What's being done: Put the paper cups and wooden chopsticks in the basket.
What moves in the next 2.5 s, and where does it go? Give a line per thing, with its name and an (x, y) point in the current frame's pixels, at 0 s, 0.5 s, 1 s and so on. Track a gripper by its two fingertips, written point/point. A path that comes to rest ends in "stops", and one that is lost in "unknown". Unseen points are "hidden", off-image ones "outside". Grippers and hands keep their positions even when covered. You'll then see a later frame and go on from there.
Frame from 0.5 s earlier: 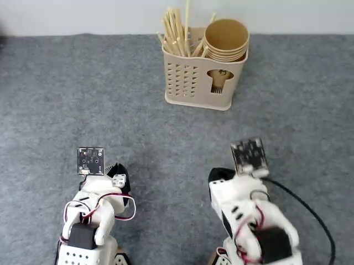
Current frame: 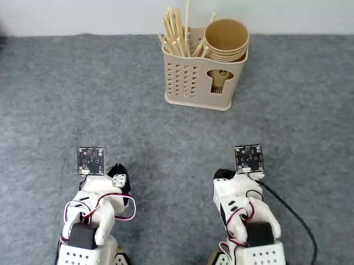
left gripper: (114, 166)/(118, 164) (106, 164)/(110, 163) (105, 181)/(110, 178) (104, 183)/(109, 181) stops
right gripper: (221, 173)/(226, 172) (221, 183)/(226, 182) (222, 195)/(227, 194) stops

